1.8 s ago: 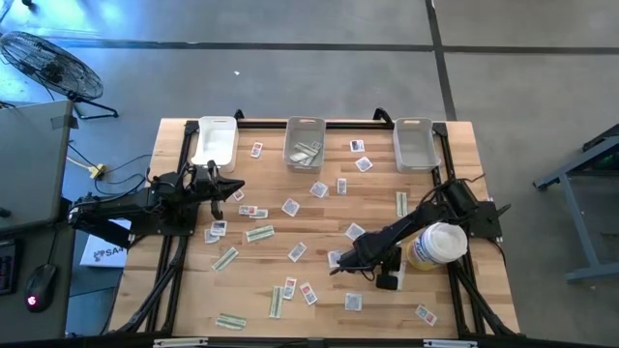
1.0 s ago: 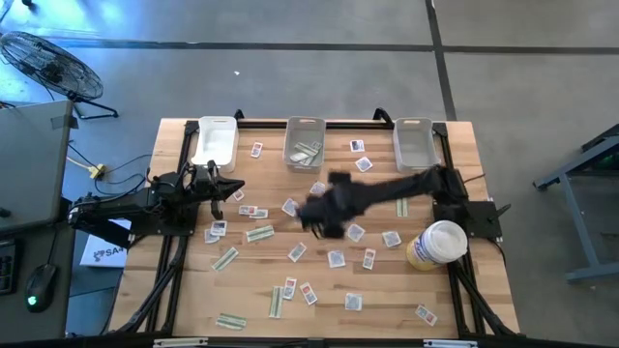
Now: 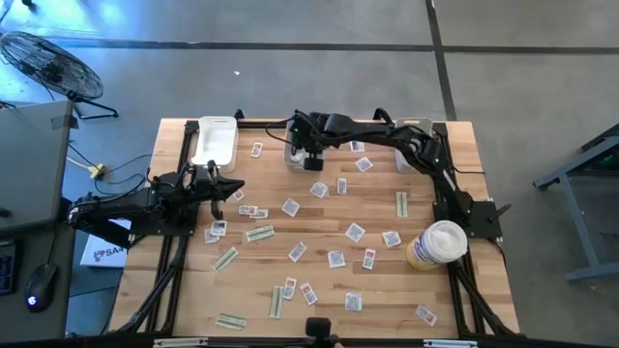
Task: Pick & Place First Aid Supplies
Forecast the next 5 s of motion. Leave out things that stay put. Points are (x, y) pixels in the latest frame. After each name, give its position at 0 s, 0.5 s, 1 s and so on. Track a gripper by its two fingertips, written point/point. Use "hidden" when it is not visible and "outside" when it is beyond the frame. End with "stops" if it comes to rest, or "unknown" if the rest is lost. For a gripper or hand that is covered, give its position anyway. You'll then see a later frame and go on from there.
robot's right gripper: (310, 145)/(310, 145) (309, 147)/(309, 144) (322, 166)/(323, 156) (365, 213)/(366, 204) (401, 222)/(404, 215) (402, 211)/(406, 206) (398, 218)/(402, 214) (398, 218)/(402, 214) (395, 217)/(398, 213) (397, 214)/(398, 213) (380, 203)/(380, 203)

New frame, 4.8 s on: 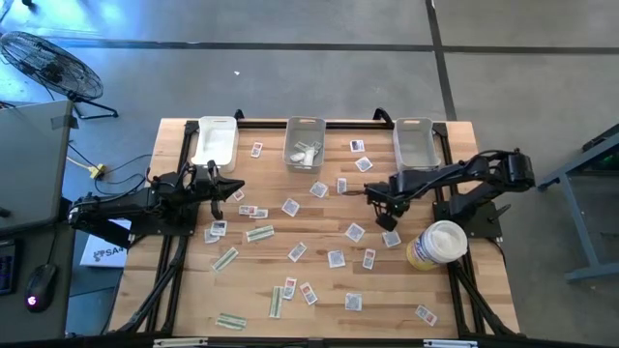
robot's right gripper: (394, 209)/(394, 209) (335, 183)/(335, 183) (300, 149)/(300, 149) (307, 151)/(308, 151) (299, 157)/(303, 150) (278, 231)/(279, 223) (296, 279)/(295, 269) (302, 292)/(300, 284) (302, 290)/(299, 282) (304, 292)/(300, 284) (305, 285)/(304, 284)

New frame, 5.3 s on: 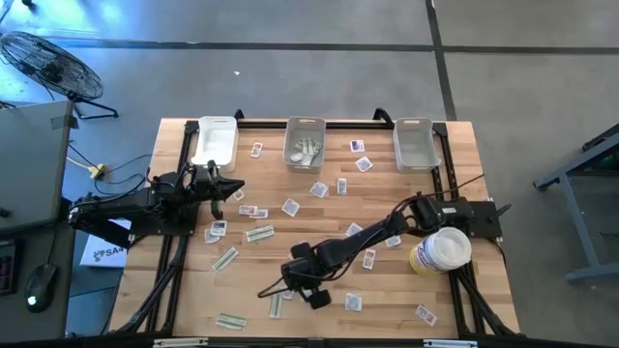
robot's right gripper: (303, 282)/(303, 282) (308, 249)/(308, 249) (354, 181)/(354, 181) (409, 142)/(409, 142) (413, 144)/(413, 144) (408, 149)/(414, 146) (361, 223)/(364, 215) (365, 276)/(366, 268) (362, 269)/(364, 261) (364, 262)/(364, 261) (358, 256)/(358, 255)

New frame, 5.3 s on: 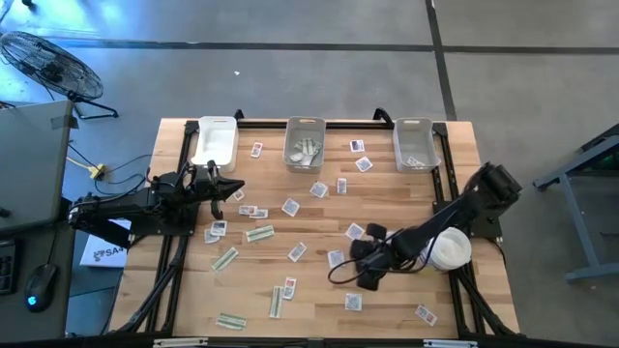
robot's right gripper: (357, 260)/(357, 256) (355, 263)/(357, 257) (357, 257)/(359, 252) (356, 253)/(359, 248) (359, 251)/(361, 247) (360, 247)/(360, 247) (374, 203)/(374, 203) (401, 151)/(401, 151) (412, 153)/(412, 153) (409, 152)/(414, 150) (347, 174)/(352, 168)

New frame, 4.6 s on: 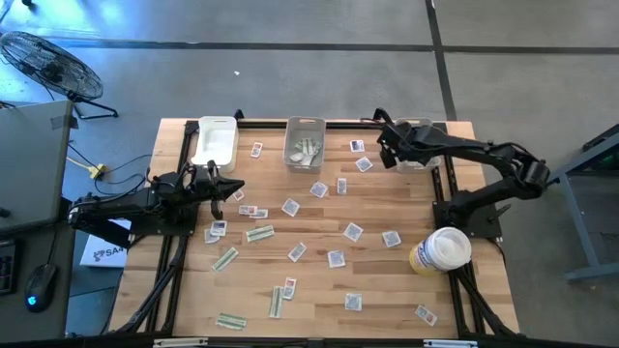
robot's right gripper: (403, 149)/(409, 146) (343, 182)/(347, 176) (336, 192)/(340, 186) (340, 208)/(342, 202) (341, 218)/(343, 210) (344, 217)/(345, 209) (346, 211)/(347, 208) (347, 205)/(347, 205) (390, 155)/(390, 155) (408, 150)/(409, 150) (408, 150)/(416, 148)

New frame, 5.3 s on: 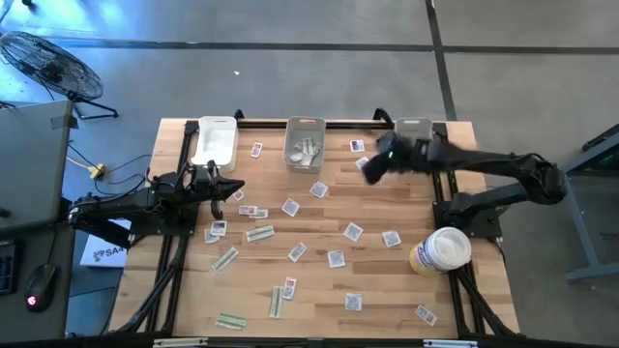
square alcohol wipe packet: (318, 189) (318, 189) (318, 189) (317, 189) (315, 189) (315, 188) (318, 193) (314, 186) (307, 170) (289, 181) (275, 190)
robot's left gripper: (244, 184)/(244, 184) (244, 184)/(244, 184) (244, 184)/(244, 184) (244, 184)/(244, 184) (244, 184)/(244, 184) (244, 184)/(244, 184) (244, 184)/(244, 184) (244, 183)/(244, 183) (246, 181)/(246, 181) (254, 186)/(254, 193) (262, 191)/(261, 201)
robot's right gripper: (366, 163)/(372, 159) (335, 212)/(338, 204) (327, 212)/(331, 205) (326, 189)/(332, 184) (320, 192)/(325, 186) (324, 190)/(325, 189) (324, 196)/(324, 196) (321, 168)/(321, 168) (312, 170)/(312, 170) (292, 180)/(292, 180) (282, 188)/(282, 188)

